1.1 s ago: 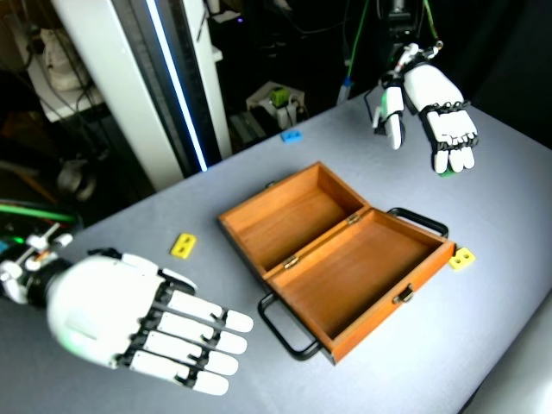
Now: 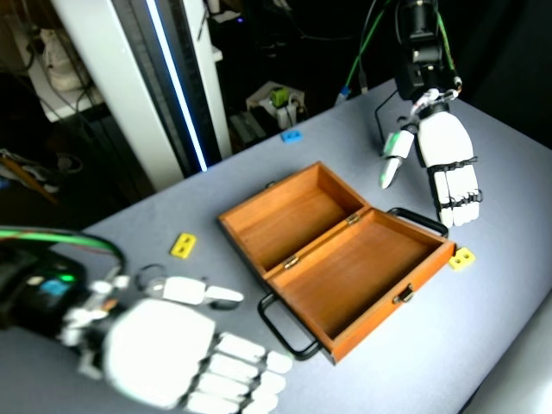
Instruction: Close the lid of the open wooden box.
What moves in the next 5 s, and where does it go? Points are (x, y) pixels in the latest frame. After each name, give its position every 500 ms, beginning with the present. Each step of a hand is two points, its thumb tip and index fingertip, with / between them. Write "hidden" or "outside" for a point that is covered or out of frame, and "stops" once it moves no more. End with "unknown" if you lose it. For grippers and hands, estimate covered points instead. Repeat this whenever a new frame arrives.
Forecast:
wooden box with hinged lid: (335, 256) (334, 253) (326, 238) (315, 221) (315, 223) (315, 223) (315, 223) (312, 224) stops
left robot hand: (241, 298)/(291, 365) (251, 292)/(298, 356) (252, 268)/(306, 328) (242, 243)/(300, 300) (218, 247)/(268, 313) (208, 247)/(254, 314) (207, 244)/(252, 307) (200, 247)/(243, 309) (193, 250)/(233, 312) (194, 250)/(234, 310) (208, 244)/(251, 301)
right robot hand: (384, 187)/(447, 226) (378, 196)/(448, 236) (376, 184)/(436, 221) (370, 169)/(428, 208) (376, 170)/(423, 208) (373, 173)/(417, 213) (366, 179)/(408, 222) (364, 179)/(404, 221) (362, 179)/(399, 220) (360, 181)/(398, 221) (359, 184)/(401, 223)

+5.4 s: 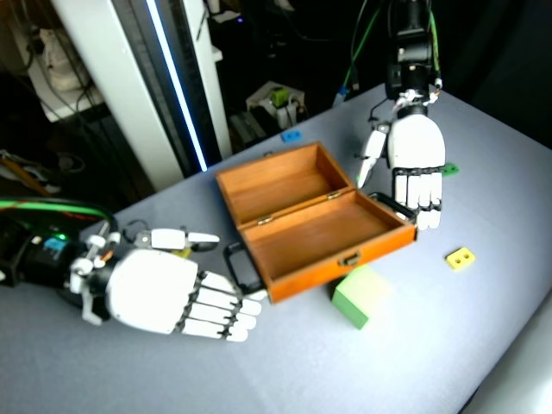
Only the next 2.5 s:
wooden box with hinged lid: (310, 221) (303, 193) (293, 177) (287, 173) (283, 181) (286, 191)
left robot hand: (218, 240)/(265, 294) (227, 210)/(279, 262) (207, 176)/(277, 215) (202, 168)/(269, 202) (186, 171)/(254, 192) (188, 171)/(253, 200)
right robot hand: (359, 186)/(403, 224) (361, 171)/(401, 210) (354, 145)/(392, 191) (352, 143)/(386, 185) (347, 147)/(384, 184) (349, 147)/(389, 182)

